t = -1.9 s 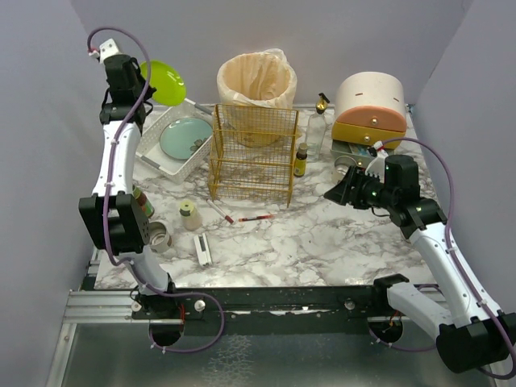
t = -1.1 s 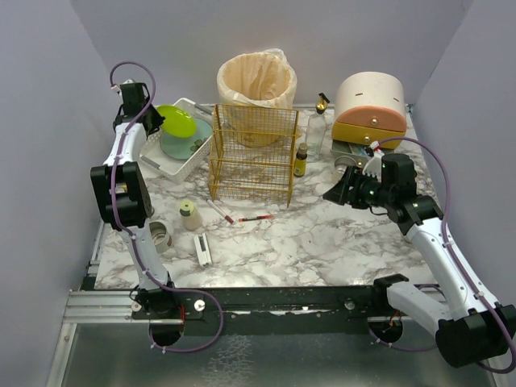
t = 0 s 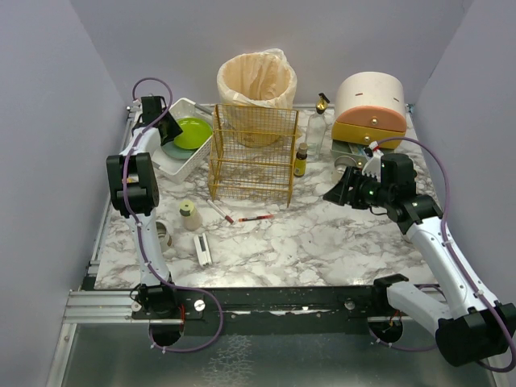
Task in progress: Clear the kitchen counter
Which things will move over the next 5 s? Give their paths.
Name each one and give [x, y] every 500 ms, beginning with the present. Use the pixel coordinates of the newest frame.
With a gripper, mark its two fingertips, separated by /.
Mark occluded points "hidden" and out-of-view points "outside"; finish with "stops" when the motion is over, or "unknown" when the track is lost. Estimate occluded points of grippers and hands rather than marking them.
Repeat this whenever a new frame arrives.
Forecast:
robot's left gripper: [171, 138]/[179, 132] [168, 140]/[182, 130] [157, 114]/[175, 101] [152, 120]/[173, 107] [149, 136]/[173, 123] [151, 156]/[177, 142] [170, 164]/[196, 153] stops
robot's right gripper: [325, 196]/[338, 198] [327, 193]/[341, 195] [333, 183]/[352, 186] [338, 171]/[359, 173] [337, 166]/[357, 168] [338, 171]/[359, 175] [343, 171]/[364, 176] [345, 179]/[365, 184] [351, 169]/[368, 175] [351, 165]/[364, 170] [354, 169]/[357, 170]

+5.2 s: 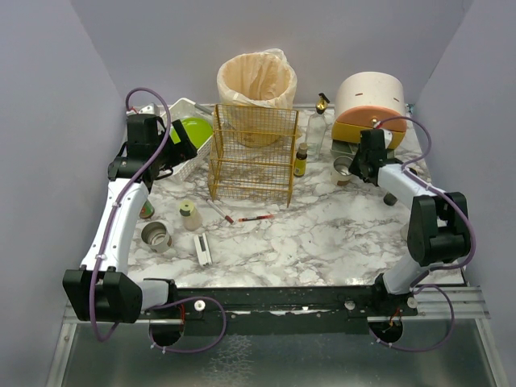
cream cup with brown patch: [343, 170] [353, 157] [335, 140] [313, 118] [306, 109] [302, 109] [300, 110] [292, 110] [254, 106] [198, 113] [171, 128]
robot's left gripper: [169, 160]/[196, 149] [169, 151]/[196, 140] [194, 119]/[213, 108] [242, 109]/[251, 103] [275, 114]/[280, 109] [286, 114]/[288, 109] [291, 114]/[292, 110] [288, 112]/[290, 109] [238, 109]/[252, 104] [170, 109]/[193, 102] [152, 132]/[173, 125]
robot's right gripper: [355, 169]/[356, 169] [367, 156]/[367, 157] [354, 141]/[355, 142] [328, 116]/[328, 117] [318, 106]/[318, 106] [314, 107]/[313, 107] [311, 109]/[311, 109] [312, 114]/[310, 118] [320, 124]/[326, 129] [319, 140]/[328, 144] [322, 149]/[333, 152]

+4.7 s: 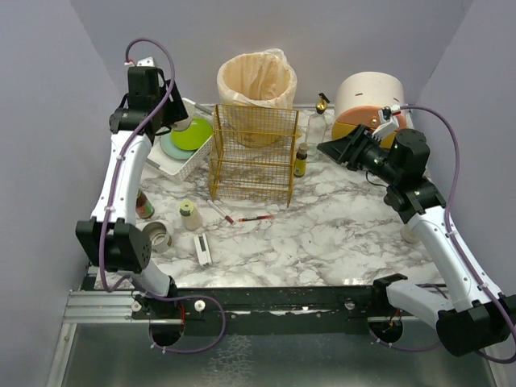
cream cup with brown patch: [180, 117] [164, 136] [167, 150] [168, 157] [170, 160] [174, 162] stops
robot's left gripper: [159, 118]/[181, 111] [150, 135]/[170, 128] [154, 149]/[174, 143] [154, 157]/[174, 153] [159, 160]/[179, 156] [167, 165]/[187, 162] [167, 165]/[187, 162] [163, 161]/[188, 157] [148, 137]/[178, 129] [148, 208]/[175, 193] [156, 229]/[176, 217]
robot's right gripper: [320, 145]/[329, 148] [322, 151]/[333, 154] [320, 155]/[331, 158] [318, 158]/[329, 160] [317, 159]/[328, 162] [316, 162]/[327, 164] [316, 162]/[327, 164] [316, 162]/[326, 165] [316, 162]/[327, 165] [314, 167]/[324, 169] [314, 167]/[324, 169]

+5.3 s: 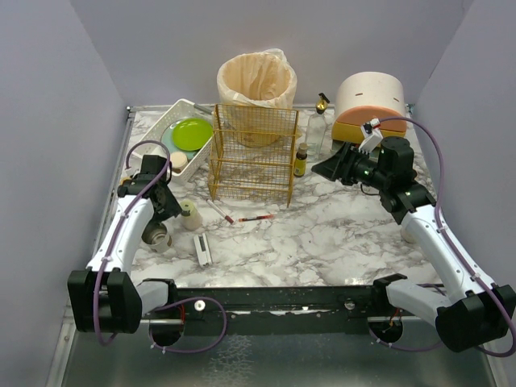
white cup with brown band: [157, 237] [158, 238] [160, 235] [162, 169] [211, 122] [264, 104] [288, 95] [293, 89] [298, 94] [300, 94] [302, 108]
robot's left gripper: [161, 223]/[175, 215] [166, 226]/[173, 222] [168, 226]/[169, 226] [147, 166]/[148, 165] [206, 112]/[206, 112] [274, 122]/[274, 122] [280, 103]/[280, 103] [284, 97]/[284, 97] [288, 101]/[288, 101] [289, 108]/[285, 104] [259, 122]/[274, 117]
robot's right gripper: [314, 167]/[324, 169] [314, 167]/[324, 169] [314, 167]/[324, 169] [313, 165]/[324, 167] [309, 140]/[317, 141] [314, 129]/[314, 130] [313, 108]/[311, 105] [295, 99]/[293, 92] [288, 92]/[287, 88] [288, 92]/[289, 89] [287, 108]/[302, 93]

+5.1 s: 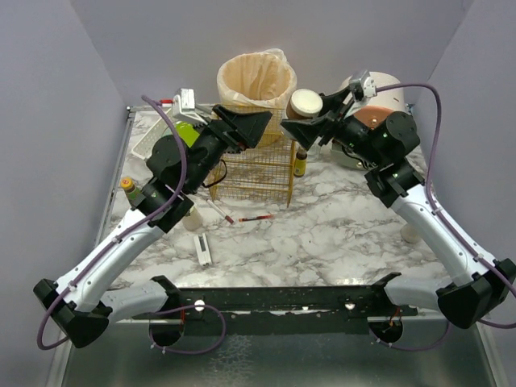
white cup with brown band: [302, 111] [285, 142] [283, 149] [284, 151] [284, 152] [273, 151] [220, 130] [180, 122] [158, 132] [153, 143] [152, 148]
robot's left gripper: [249, 117]/[270, 112] [252, 137]/[282, 140] [263, 147]/[290, 152] [265, 151]/[292, 156] [273, 156]/[292, 161] [269, 153]/[288, 157] [211, 125]/[232, 123] [155, 119]/[175, 110] [141, 127]/[160, 118] [141, 139]/[158, 130] [140, 146]/[157, 136]
robot's right gripper: [284, 119]/[299, 101] [274, 157]/[286, 134] [272, 168]/[283, 144] [272, 170]/[282, 146] [273, 174]/[282, 150] [276, 170]/[291, 139] [285, 170]/[304, 139] [286, 173]/[307, 148] [292, 176]/[314, 153] stops

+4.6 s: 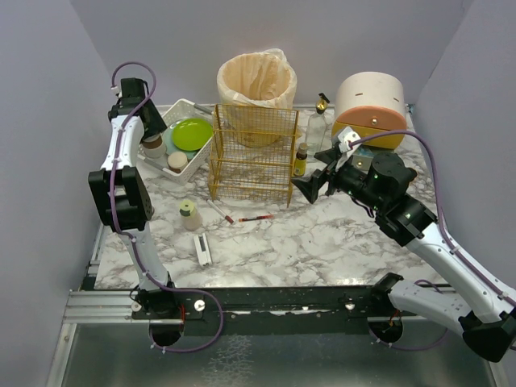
robot's left gripper: [141, 141]/[158, 132] [141, 147]/[157, 138] [141, 151]/[158, 142] [141, 151]/[158, 142] [135, 152]/[158, 140] [126, 126]/[151, 112] [104, 142]/[133, 123] [105, 161]/[134, 141] [109, 184]/[137, 164] [118, 200]/[141, 184] [120, 190]/[137, 179]
robot's right gripper: [292, 178]/[313, 155] [291, 178]/[312, 155] [291, 179]/[312, 156] [290, 179]/[312, 157] [290, 179]/[311, 157] [290, 165]/[316, 151] [288, 168]/[314, 157] [288, 166]/[315, 157] [283, 172]/[308, 161] [280, 176]/[304, 163] [279, 176]/[303, 164]

